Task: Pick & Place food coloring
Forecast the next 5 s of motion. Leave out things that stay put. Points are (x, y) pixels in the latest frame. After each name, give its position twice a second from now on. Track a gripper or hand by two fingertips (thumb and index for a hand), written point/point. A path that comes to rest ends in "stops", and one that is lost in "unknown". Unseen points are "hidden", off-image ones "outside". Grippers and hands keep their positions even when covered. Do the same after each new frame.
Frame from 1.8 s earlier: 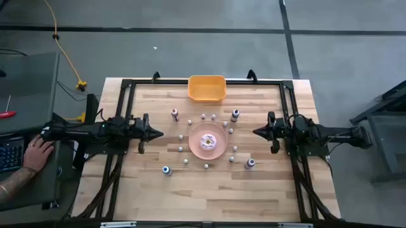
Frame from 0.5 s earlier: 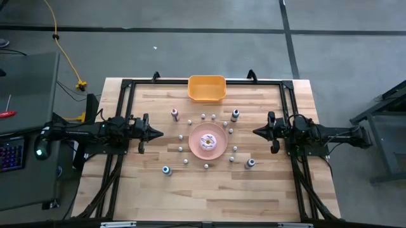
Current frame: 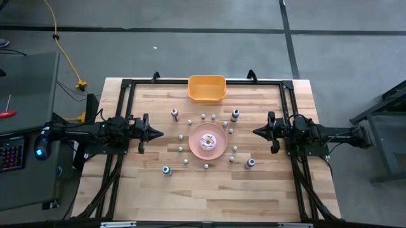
right gripper: (252, 131)/(252, 132) (252, 131)/(252, 132) (252, 131)/(252, 132) (252, 131)/(252, 132) (254, 130)/(254, 131) (259, 127)/(259, 128) (261, 124)/(261, 125) (253, 123)/(253, 124) (246, 122)/(246, 124) (242, 126)/(243, 129) (238, 131)/(240, 136)

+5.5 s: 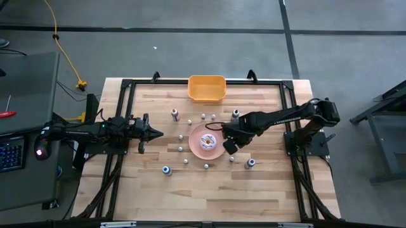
right gripper: (235, 136)/(237, 142) (234, 138)/(237, 145) (234, 141)/(237, 148) (233, 143)/(237, 150) (233, 144)/(236, 151) (233, 146)/(236, 151) (233, 147)/(235, 151) (233, 147)/(235, 151) (232, 142)/(234, 146) (230, 130)/(232, 134) (222, 101)/(225, 105)

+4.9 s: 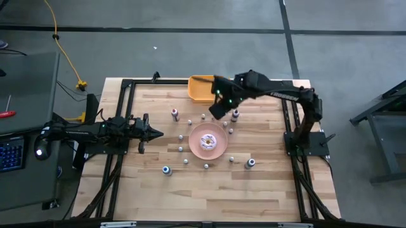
right gripper: (225, 104)/(227, 108) (213, 88)/(215, 92) (212, 88)/(214, 92) (212, 89)/(214, 93) (214, 93)/(217, 96) (214, 93)/(218, 97) (214, 90)/(218, 94) (214, 86)/(219, 92) (219, 88)/(223, 95) (233, 100)/(235, 108) (249, 122)/(250, 130)
human hand: outside outside outside (205, 203)/(212, 202) (208, 200)/(214, 201) (209, 198)/(215, 199) (211, 207)/(217, 207) (212, 215)/(218, 215) (213, 220)/(219, 219) outside outside

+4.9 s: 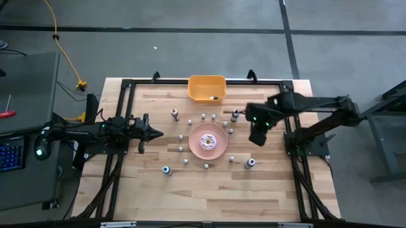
right gripper: (249, 119)/(251, 127) (248, 132)/(248, 140) (241, 143)/(241, 152) (235, 151)/(235, 159) (233, 153)/(233, 161) (232, 155)/(232, 163) (232, 156)/(232, 163) (232, 156)/(232, 161) (232, 156)/(232, 161) (231, 147)/(231, 152) (226, 123)/(226, 128)

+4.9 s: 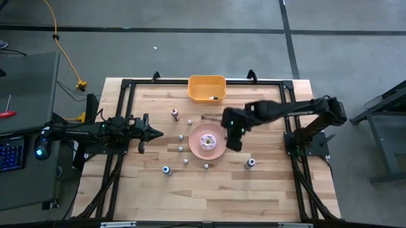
right gripper: (228, 129)/(228, 134) (215, 102)/(216, 107) (210, 89)/(211, 94) (211, 89)/(213, 93) (214, 90)/(216, 94) (216, 93)/(217, 97) (216, 93)/(218, 99) (215, 90)/(217, 98) (214, 86)/(216, 94) (221, 98)/(222, 106) (230, 113)/(230, 121)
human hand: outside outside (211, 225)/(218, 222) (212, 218)/(219, 216) (214, 206)/(220, 206) (212, 203)/(218, 203) (211, 201)/(217, 201) (210, 203)/(216, 203) (208, 208)/(214, 208) outside outside

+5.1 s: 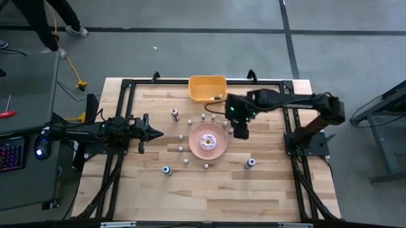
small white-capped food coloring bottle: (231, 131) (231, 131) (231, 131) (231, 131) (231, 131) (231, 131) (231, 131) (231, 131) (231, 130) (229, 122) (226, 112)
right gripper: (232, 116)/(232, 124) (233, 125)/(233, 133) (232, 126)/(232, 134) (231, 127)/(231, 134) (230, 128)/(231, 134) (230, 128)/(231, 134) (230, 129)/(231, 134) (230, 129)/(230, 134) (231, 128)/(231, 133) (229, 120)/(229, 125) (226, 110)/(226, 115)

